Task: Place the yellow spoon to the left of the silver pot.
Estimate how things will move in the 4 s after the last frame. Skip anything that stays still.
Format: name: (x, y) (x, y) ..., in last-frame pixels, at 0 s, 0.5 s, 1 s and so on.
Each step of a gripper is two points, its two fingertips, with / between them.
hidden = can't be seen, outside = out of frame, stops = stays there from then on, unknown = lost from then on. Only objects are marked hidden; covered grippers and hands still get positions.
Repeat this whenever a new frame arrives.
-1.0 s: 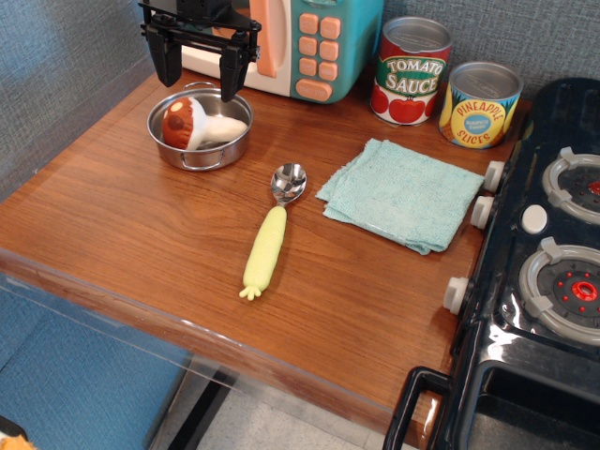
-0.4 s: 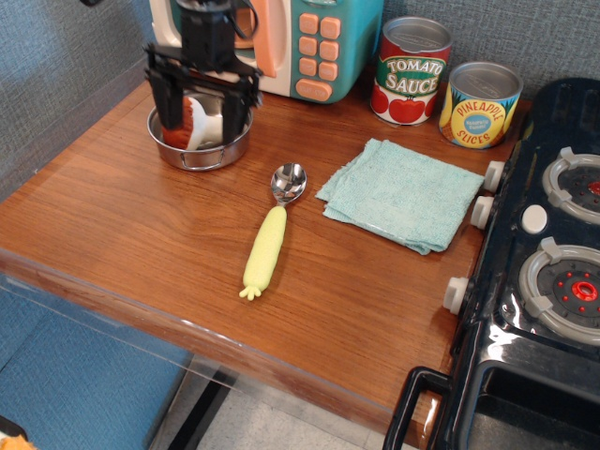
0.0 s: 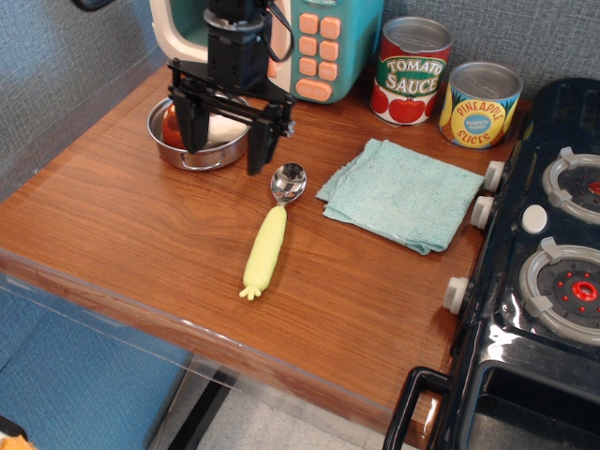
spoon with yellow handle: (273, 231) (273, 231) (273, 231) (261, 212) (246, 178) (130, 123) (88, 134) (89, 161) (85, 162)
black robot gripper: (193, 152)/(254, 173) (210, 226)/(274, 253) (230, 261)/(297, 281) (220, 234)/(263, 248) (209, 194)/(238, 205) (91, 141)/(119, 152) (51, 148)/(80, 159) (53, 177)/(83, 190) (39, 182)/(86, 202)

